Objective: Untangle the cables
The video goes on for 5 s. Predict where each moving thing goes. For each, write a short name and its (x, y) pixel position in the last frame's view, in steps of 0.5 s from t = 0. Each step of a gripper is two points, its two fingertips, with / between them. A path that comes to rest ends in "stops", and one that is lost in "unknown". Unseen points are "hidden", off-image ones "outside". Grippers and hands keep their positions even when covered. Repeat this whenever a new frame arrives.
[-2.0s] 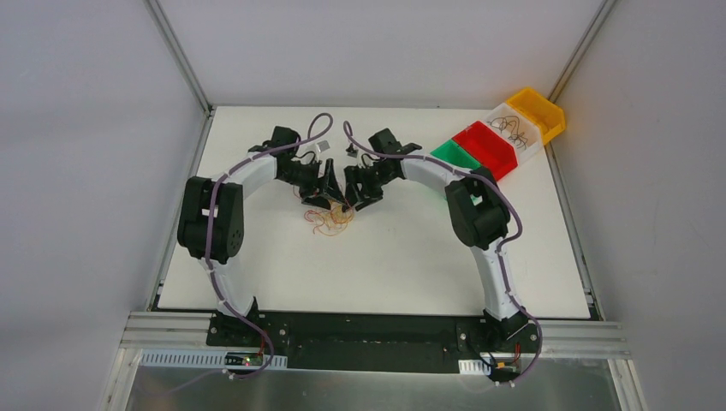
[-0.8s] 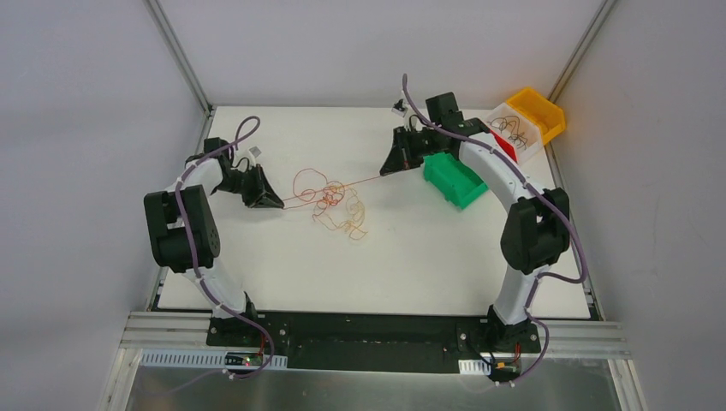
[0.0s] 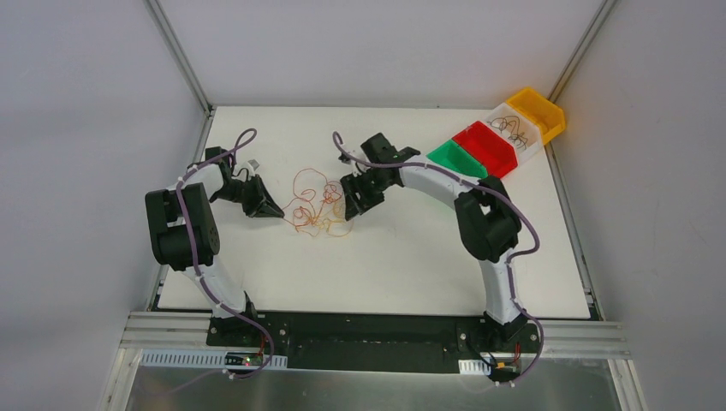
yellow cable: (338, 218) (346, 220) (376, 126) (408, 71) (450, 84) (485, 141) (482, 151) hidden (482, 151) stops
red cable: (302, 216) (295, 215) (289, 200) (277, 210) (281, 214) (293, 213) (304, 199) (332, 167) (328, 151) (328, 120) (327, 103)
yellow cable: (320, 220) (315, 221) (306, 201) (306, 215) (307, 220) (309, 221) (320, 219) (350, 195) (334, 178) (334, 161) (331, 155)
robot's left gripper: (283, 214)/(284, 213) (271, 211)/(272, 210) (249, 207)/(250, 206) (241, 217)/(242, 217) (266, 205)/(266, 205) (270, 203)/(271, 202) (298, 168)/(298, 168) (322, 130)/(323, 129) (322, 116)/(324, 114) (300, 142)/(312, 139) (325, 132)/(340, 136)
robot's right gripper: (347, 218)/(359, 212) (361, 215)/(361, 215) (401, 103)/(401, 103) (431, 38)/(431, 38) (479, 79)/(479, 79) (495, 131)/(500, 131) (456, 113)/(474, 113) (338, 144)/(349, 132) (321, 147)/(321, 147) (318, 106)/(318, 106) (316, 86)/(316, 86)

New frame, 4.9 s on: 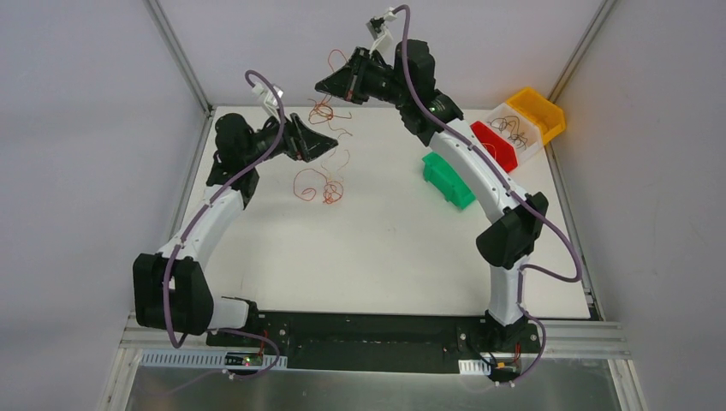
red cable: (327, 104) (329, 97) (387, 85) (462, 97) (464, 140) (456, 165) (455, 169) hidden hidden hidden (455, 169)
yellow cable: (334, 157) (321, 147) (300, 148) (292, 148) (302, 137) (313, 129) (322, 114) (324, 105) (322, 102) (322, 102) (325, 116)
red cable: (319, 187) (319, 187) (319, 187) (319, 187) (322, 187) (326, 184) (333, 181) stops
robot's left gripper: (322, 134)/(336, 139) (334, 122)/(343, 119) (316, 147)/(317, 147) (303, 162)/(303, 161) (313, 138)/(313, 138) (323, 132)/(324, 132) (342, 116)/(342, 116) (348, 105)/(348, 105) (343, 103)/(344, 103) (343, 102)/(344, 102) (325, 119)/(332, 116)
robot's right gripper: (316, 87)/(316, 87) (316, 85)/(316, 85) (371, 55)/(371, 55) (471, 72)/(471, 72) (463, 128)/(463, 128) (448, 151)/(457, 153) (393, 142)/(410, 130) (341, 139)/(349, 129) (340, 115)/(347, 106) (343, 109)/(343, 109) (350, 102)/(350, 102)

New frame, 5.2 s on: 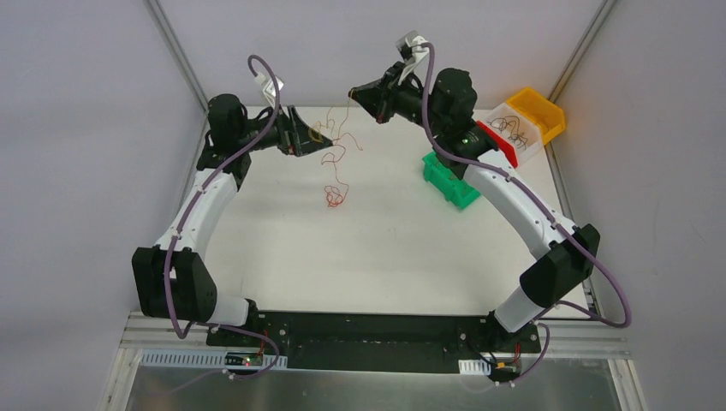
yellow cable: (327, 124) (341, 97) (431, 62) (485, 120) (480, 144) (481, 148) (481, 148) (481, 148) (481, 148) hidden hidden
red cable: (336, 176) (333, 170) (323, 194) (323, 193) (323, 193) (323, 189) (327, 169) (338, 143) (337, 137) (353, 110) (369, 187)
robot's left gripper: (319, 135)/(332, 140) (339, 159)/(340, 160) (325, 183)/(325, 183) (324, 178)/(325, 179) (323, 182)/(324, 182) (327, 168)/(327, 168) (344, 120)/(344, 120) (348, 87)/(348, 87) (332, 68)/(332, 68) (335, 154)/(336, 154) (348, 163)/(348, 163)
robot's right gripper: (350, 92)/(350, 92) (357, 65)/(357, 65) (461, 34)/(461, 34) (506, 95)/(506, 95) (496, 140)/(496, 140) (484, 140)/(510, 139) (411, 135)/(431, 128) (331, 162)/(343, 149) (337, 161)/(337, 161) (356, 81)/(356, 81) (392, 63)/(396, 63)

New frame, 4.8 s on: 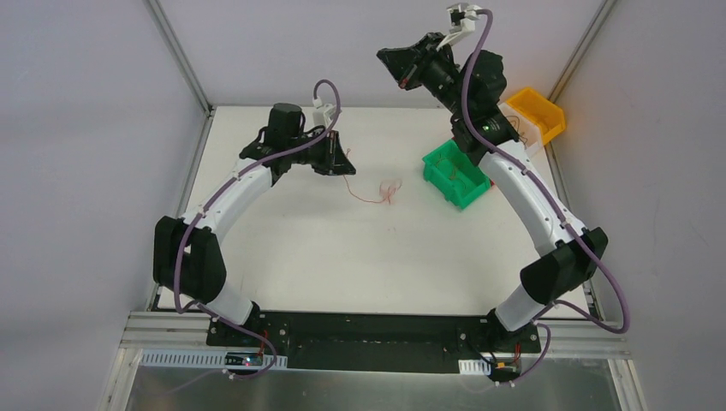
red cable: (375, 188) (360, 185) (350, 184) (342, 158) (346, 135) (374, 118) (427, 128) (444, 147) (449, 152) (459, 171) (461, 174)
robot's left gripper: (354, 169)/(355, 170) (350, 151)/(350, 151) (356, 128)/(356, 128) (316, 95)/(316, 95) (354, 133)/(354, 132) (320, 134)/(336, 126) (293, 127)/(310, 119) (295, 131)/(312, 122) (295, 133)/(312, 124) (293, 141)/(312, 134) (288, 151)/(309, 143)
robot's right gripper: (380, 52)/(380, 52) (379, 160)/(394, 151) (356, 186)/(369, 166) (353, 164)/(353, 164) (345, 80)/(345, 80) (369, 86)/(369, 86) (443, 96)/(443, 96) (462, 119)/(462, 119) (457, 121)/(457, 121) (464, 162)/(464, 162) (463, 166)/(480, 164)

